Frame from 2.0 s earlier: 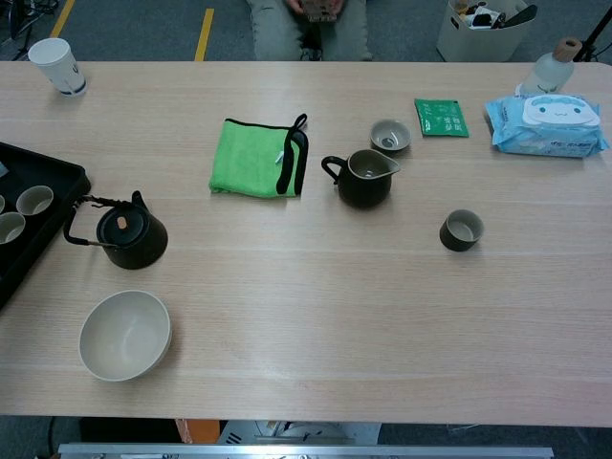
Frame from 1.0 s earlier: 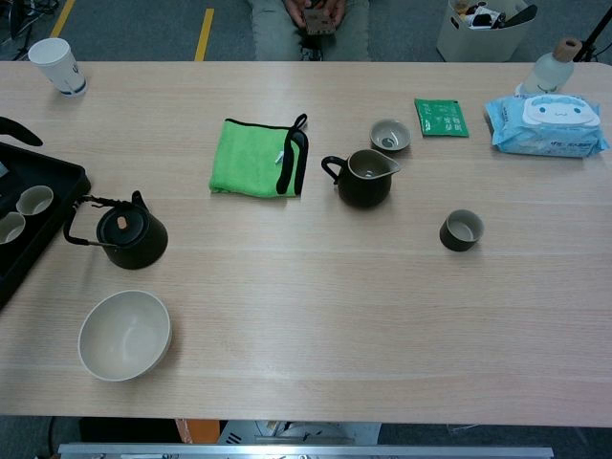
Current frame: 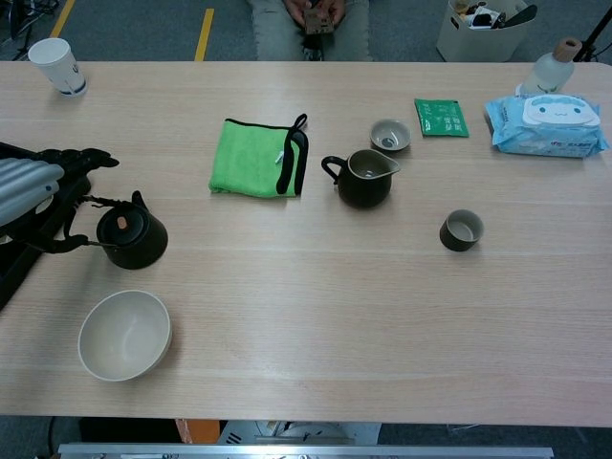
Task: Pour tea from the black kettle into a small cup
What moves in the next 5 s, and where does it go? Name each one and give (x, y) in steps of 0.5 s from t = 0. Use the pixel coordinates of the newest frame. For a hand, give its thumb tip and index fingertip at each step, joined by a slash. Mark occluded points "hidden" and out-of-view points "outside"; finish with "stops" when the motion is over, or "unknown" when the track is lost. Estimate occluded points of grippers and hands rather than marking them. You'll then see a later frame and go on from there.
black kettle: (128, 231) (128, 231) (126, 230) (118, 219) (118, 218) (118, 218) (118, 218) (119, 220) (123, 230) stops
left robot hand: (86, 239)/(117, 164) (100, 247)/(130, 173) (89, 241)/(118, 172) (75, 218)/(102, 149) (70, 210)/(86, 136) (110, 170)/(101, 140) (122, 165)/(110, 151) (136, 175)/(126, 160) (153, 196)/(150, 170) (142, 242)/(152, 185) (118, 252)/(148, 181)

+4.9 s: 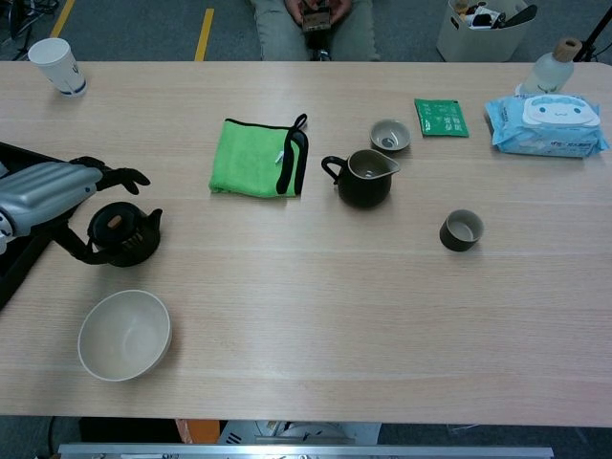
black kettle: (124, 234) (124, 234) (122, 217) (122, 209) stops
left robot hand: (119, 252)/(148, 183) (115, 252)/(144, 173) (101, 236)/(125, 157) (80, 229)/(108, 147) (87, 242)/(113, 181) (85, 253)/(107, 206) (84, 260)/(104, 214) (87, 260)/(108, 214) (92, 263)/(115, 215) (94, 269)/(117, 221) (91, 275)/(113, 229)

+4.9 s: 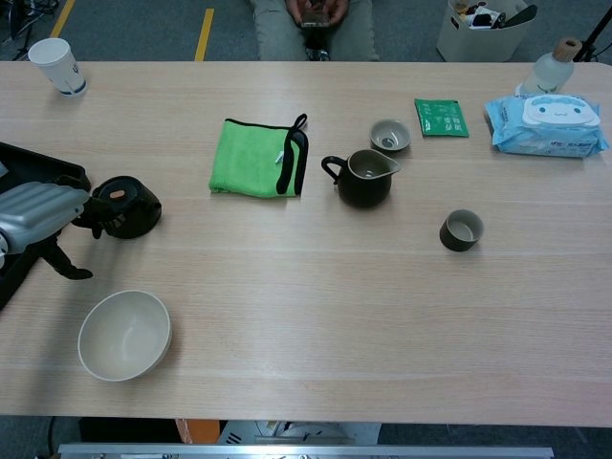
black kettle: (123, 208) (123, 209) (121, 215) (116, 226) (103, 235) (81, 214) (66, 198) (64, 192) (55, 182) (56, 178) (63, 181)
left robot hand: (91, 274)/(115, 227) (90, 277)/(108, 238) (94, 269)/(105, 229) (108, 249)/(103, 218) (126, 210)/(98, 202) (108, 172)/(73, 177) (95, 159)/(61, 164) (81, 150)/(56, 157) (75, 152)/(53, 151) (77, 152)/(56, 149) (82, 151)/(61, 149)
right robot hand: outside outside outside outside outside outside outside outside outside (610, 191)/(602, 132) (571, 191)/(550, 133)

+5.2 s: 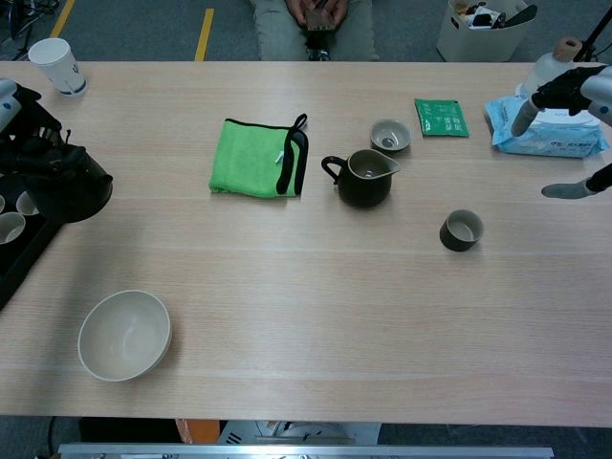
black kettle: (66, 182) (74, 184) (76, 189) (82, 197) (84, 202) (81, 202) (79, 200) stops
small dark teacup: (462, 230) (462, 230) (462, 230) (462, 230) (462, 230) (462, 230) (450, 230) (404, 230) (336, 231) (293, 236) (279, 236)
left robot hand: (83, 150)/(62, 149) (90, 153)/(69, 151) (91, 158)/(70, 156) (99, 168)/(77, 164) (101, 173)/(79, 169) (98, 172)/(76, 169) (94, 170)/(73, 168) (94, 169)/(72, 166) (94, 168)/(72, 164) (94, 168)/(72, 163) (88, 170)/(66, 163)
right robot hand: (544, 191)/(515, 133) (495, 190)/(464, 135) (482, 210)/(447, 158) (505, 235)/(471, 185) (501, 249)/(469, 202) (484, 248)/(458, 207) (465, 243)/(446, 209) (421, 242)/(400, 208) (353, 243)/(330, 209) (312, 244)/(286, 214) (295, 248)/(271, 214)

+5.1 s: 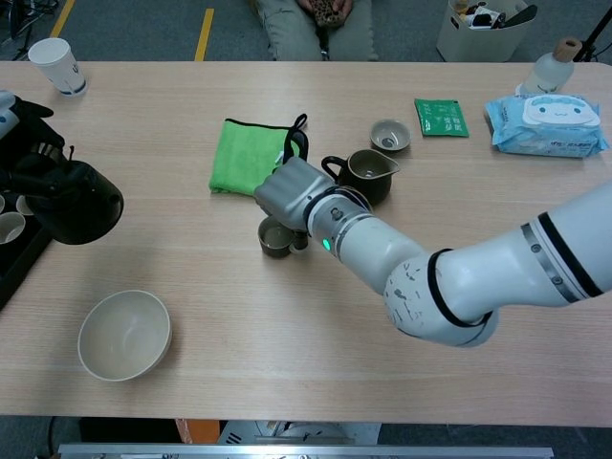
black kettle: (76, 200) (80, 203) (83, 206) (87, 208) (107, 209) (141, 208) (165, 203) (181, 204) (198, 208) (213, 208) (222, 203)
left robot hand: (86, 170)/(65, 164) (91, 174)/(69, 167) (95, 178)/(73, 169) (98, 183)/(77, 171) (121, 182)/(99, 174) (161, 180)/(142, 172) (189, 178)/(171, 171) (206, 181)/(190, 175) (225, 185)/(210, 180) (242, 186)/(228, 181) (252, 183)/(239, 178)
right robot hand: (293, 249)/(269, 214) (291, 247)/(267, 213) (296, 242)/(264, 199) (304, 231)/(257, 173) (394, 171)/(347, 100) (490, 174)/(439, 97) (529, 208)/(480, 129) (560, 216)/(516, 130) (587, 221)/(551, 129) (599, 227)/(565, 135) (606, 227)/(574, 135)

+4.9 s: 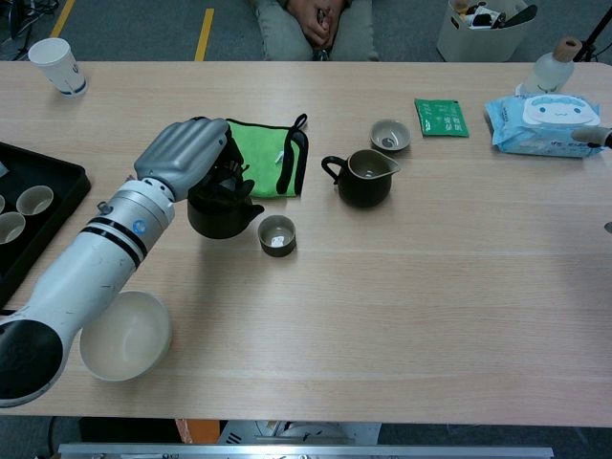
black kettle: (222, 205) (222, 198) (224, 200) (228, 200) (230, 199) (230, 198) (230, 195) (233, 199) (237, 210) (228, 207) (194, 202)
left robot hand: (251, 184)/(238, 179) (255, 183)/(242, 176) (260, 190)/(247, 182) (265, 193)/(252, 184) (268, 194)/(254, 185) (269, 194)/(256, 184) (269, 193)/(258, 183) (271, 196)/(260, 186) (272, 199)/(259, 190) (256, 186)/(241, 180) (215, 179)/(198, 172)
right robot hand: (605, 227)/(573, 135) (610, 227)/(578, 134) (610, 225)/(583, 132) (610, 224)/(587, 130) (610, 224)/(589, 130) (610, 223)/(591, 129) (610, 222)/(592, 127) (610, 220)/(593, 125) stops

